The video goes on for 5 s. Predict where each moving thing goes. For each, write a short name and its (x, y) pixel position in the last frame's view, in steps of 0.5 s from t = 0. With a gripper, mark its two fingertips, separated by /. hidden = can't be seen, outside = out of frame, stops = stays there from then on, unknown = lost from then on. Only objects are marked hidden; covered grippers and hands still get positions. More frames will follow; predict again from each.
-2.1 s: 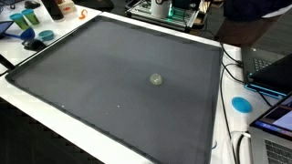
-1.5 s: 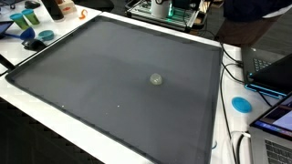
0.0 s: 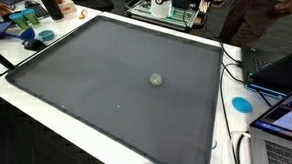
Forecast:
wooden hand roller: hidden hidden hidden (116, 2) (141, 13) (163, 33) (177, 46) (182, 53) (182, 57) (181, 58) (180, 58)
gripper: outside outside outside outside outside (160, 5)/(174, 6) (177, 21)/(192, 22) (190, 27)/(203, 30) (194, 31)/(205, 35) stops

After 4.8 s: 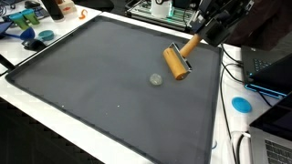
wooden hand roller: (181, 57) (179, 58) (176, 58) (171, 57) (164, 54) (148, 50) (133, 44) (128, 39) (123, 35) (122, 34) (125, 35)
gripper: (195, 32)/(204, 37) (193, 32)/(202, 37) (189, 32)/(199, 37) (183, 29)/(196, 33) (169, 23)/(185, 28) (143, 17)/(161, 20) (120, 7)/(139, 8) (108, 2)/(125, 1) (105, 5)/(120, 2) (104, 8)/(117, 4) (107, 11)/(119, 7)

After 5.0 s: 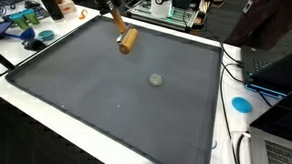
wooden hand roller: (125, 35) (128, 35) (130, 36) (132, 36) (140, 37) (148, 39) (157, 40) (163, 41) (169, 37) (182, 27) (188, 22)
gripper: (107, 11)/(119, 7) (111, 13)/(122, 9) (113, 15)/(124, 10) (115, 16)/(126, 11) (118, 16)/(129, 12) (128, 18)/(139, 13) (142, 18)/(155, 13) (151, 17)/(165, 13) (160, 8)/(175, 5) outside outside

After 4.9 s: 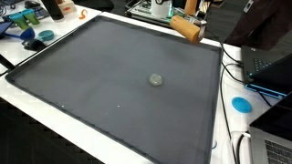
wooden hand roller: (188, 22) (188, 22) (184, 35) (181, 50) (175, 59) (169, 67) (164, 71) (163, 72) (160, 73) (158, 74) (155, 75)
gripper: outside outside outside (178, 27)/(189, 22) (171, 43)/(182, 38) (166, 51)/(176, 47) (162, 56)/(171, 52) (161, 56)/(171, 52) (159, 57)/(169, 53) (154, 57)/(165, 54) (151, 58)/(162, 55)

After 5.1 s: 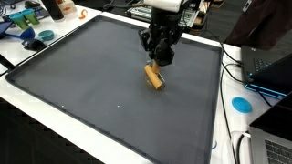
wooden hand roller: (154, 75) (151, 75) (147, 75) (142, 76) (136, 77) (126, 78) (124, 78) (128, 75) (146, 68) (164, 56) (173, 49)
translucent slime blob: (153, 81) (151, 81) (149, 82) (147, 82) stops
gripper: (151, 58)/(162, 55) (149, 58)/(160, 55) (145, 58)/(157, 56) (140, 57)/(152, 56) (133, 58)/(145, 57) (122, 58)/(134, 59) (120, 57)/(133, 58) (123, 50)/(137, 52) (145, 41)/(160, 42) (169, 27)/(182, 28) (180, 20)/(192, 21)

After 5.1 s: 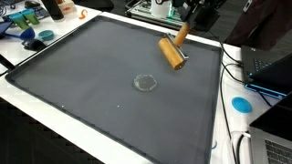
wooden hand roller: (175, 48) (178, 53) (180, 56) (181, 57) (181, 57) (179, 57) (172, 57) (165, 56) (152, 57) (139, 58) (129, 55)
gripper: (182, 20)/(194, 22) (187, 28)/(198, 29) (192, 31)/(201, 34) (194, 32)/(203, 35) (194, 32)/(203, 35) (191, 30)/(201, 33) (181, 26)/(194, 29) (165, 23)/(182, 24) (144, 24)/(163, 25) (126, 22)/(146, 23) (111, 20)/(129, 21)

